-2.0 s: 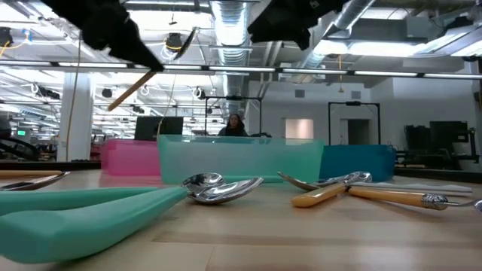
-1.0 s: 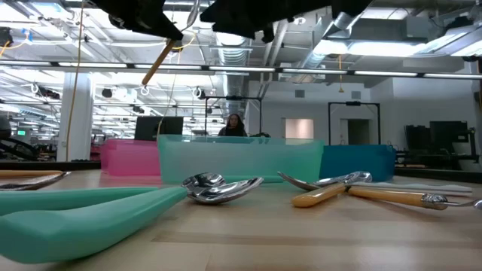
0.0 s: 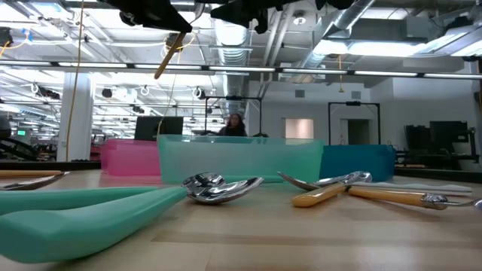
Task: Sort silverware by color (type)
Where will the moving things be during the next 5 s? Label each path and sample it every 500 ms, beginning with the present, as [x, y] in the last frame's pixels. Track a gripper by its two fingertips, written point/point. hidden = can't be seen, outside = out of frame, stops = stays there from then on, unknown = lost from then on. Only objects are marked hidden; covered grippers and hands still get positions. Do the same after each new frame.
wooden-handled spoon: [180, 38] [181, 45] [173, 55] [173, 55] hidden hidden hidden hidden hidden hidden hidden
robot's left gripper: [188, 30]/[189, 30] [188, 39]/[188, 39] [182, 52]/[182, 52] [182, 52]/[182, 53] [186, 48]/[186, 48] [185, 54]/[185, 54] [184, 57]/[182, 58] [179, 64]/[177, 66] [173, 78]/[171, 80] stops
robot's right gripper: outside/[211, 14] [198, 14]/[212, 28] [201, 36]/[216, 51] [206, 48]/[219, 60] [209, 55]/[211, 57] [227, 93]/[231, 97] [261, 130]/[261, 129] [257, 158]/[255, 156] [253, 172]/[251, 168] [258, 176]/[256, 173] [257, 175]/[256, 173]

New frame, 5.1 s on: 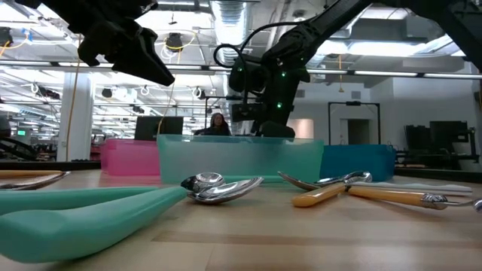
wooden-handled spoon: hidden hidden hidden hidden hidden hidden hidden hidden hidden [178, 68] [176, 87]
robot's left gripper: [172, 81]/[170, 83] [172, 81]/[170, 83] [172, 81]/[170, 83] [173, 80]/[170, 82] [171, 82]/[169, 84] [170, 84]/[167, 85] [170, 84]/[167, 85] [167, 75]/[163, 75] [149, 17]/[146, 13] outside outside
robot's right gripper: [256, 175]/[255, 173] [261, 178]/[260, 177] [260, 176]/[259, 175] [257, 170]/[257, 170] [244, 162]/[245, 161] [245, 180]/[246, 178] [247, 180]/[248, 179] [245, 164]/[245, 164] [223, 136]/[224, 136] [175, 74]/[177, 75] [172, 81]/[173, 81]

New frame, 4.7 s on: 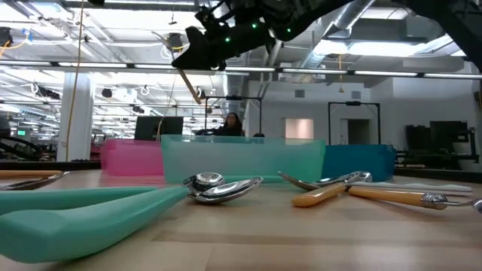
wooden-handled spoon: [178, 68] [174, 100] [170, 127] [168, 134] [164, 142] hidden hidden hidden hidden hidden hidden
robot's left gripper: outside outside outside outside outside outside outside [117, 31]/[112, 27] [120, 79]/[120, 79] [124, 75]/[124, 75] [121, 41]/[121, 41]
robot's right gripper: [174, 64]/[176, 65] [172, 94]/[174, 95] [166, 123]/[168, 123] [169, 141]/[171, 140] [170, 152]/[172, 151] [166, 149]/[173, 148] [208, 70]/[211, 73] [275, 25]/[275, 33] [276, 14]/[275, 22] [299, 19]/[297, 28] [373, 43]/[368, 51]

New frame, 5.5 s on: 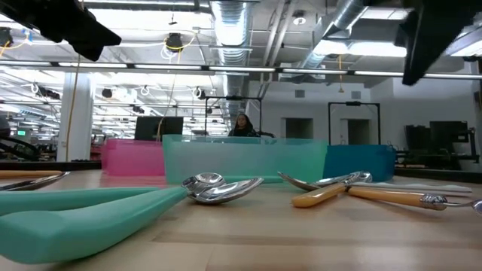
white-handled fork: [375, 184] [375, 184] [375, 184] [375, 184] [375, 184] [375, 184] [374, 184] [372, 184] [372, 184] [373, 184] [368, 168]
white-handled fork: [376, 188] [376, 188] [376, 188] [376, 188] [376, 188] [376, 188] [375, 188] [374, 188] [374, 188] [374, 188] [369, 172]
robot's left gripper: [119, 40]/[119, 40] [119, 47]/[119, 47] [119, 49]/[119, 49] stops
robot's right gripper: [414, 74]/[407, 85] [407, 131]/[402, 136] [411, 168]/[405, 170] [385, 191]/[398, 197] [391, 202]/[407, 203] [369, 180]/[376, 182] [390, 170]/[382, 165] [406, 199]/[393, 190] [401, 203]/[386, 197] [398, 201]/[393, 200] [388, 174]/[385, 174]

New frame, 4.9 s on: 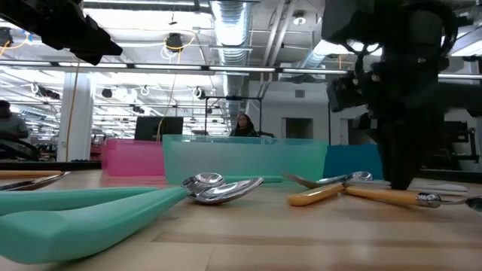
white-handled fork: [374, 183] [342, 109] [330, 84] [332, 95] [335, 103] hidden hidden hidden hidden hidden hidden
white-handled fork: [375, 187] [343, 113] [330, 87] [333, 98] [336, 105] hidden hidden hidden hidden hidden hidden
robot's right gripper: [396, 189]/[393, 188] [359, 120]/[357, 121] [338, 88]/[338, 89] [339, 104]/[340, 104] [345, 125]/[345, 125] [353, 155]/[353, 155] [342, 157]/[343, 157] [347, 176]/[348, 176] stops

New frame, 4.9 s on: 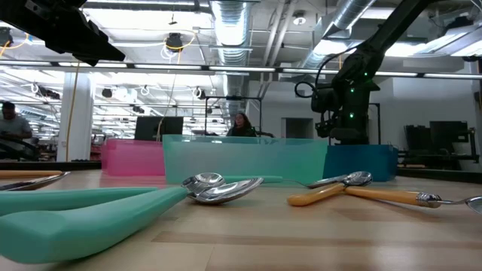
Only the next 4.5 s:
robot's left gripper: [123, 57]/[123, 57] [123, 57]/[123, 57] [123, 57]/[123, 57] [123, 57]/[123, 57] [123, 57]/[123, 57] [122, 56]/[122, 56] [121, 56]/[121, 56] [121, 56]/[121, 56] [121, 55]/[121, 55] [125, 46]/[125, 46]
robot's right gripper: [346, 176]/[348, 176] [347, 177]/[348, 176] [347, 177]/[349, 177] [348, 174]/[349, 174] [345, 171]/[349, 171] [315, 118]/[318, 122] [286, 55]/[284, 67] [263, 68]/[263, 81] [226, 83]/[231, 98] [299, 125]/[307, 137]

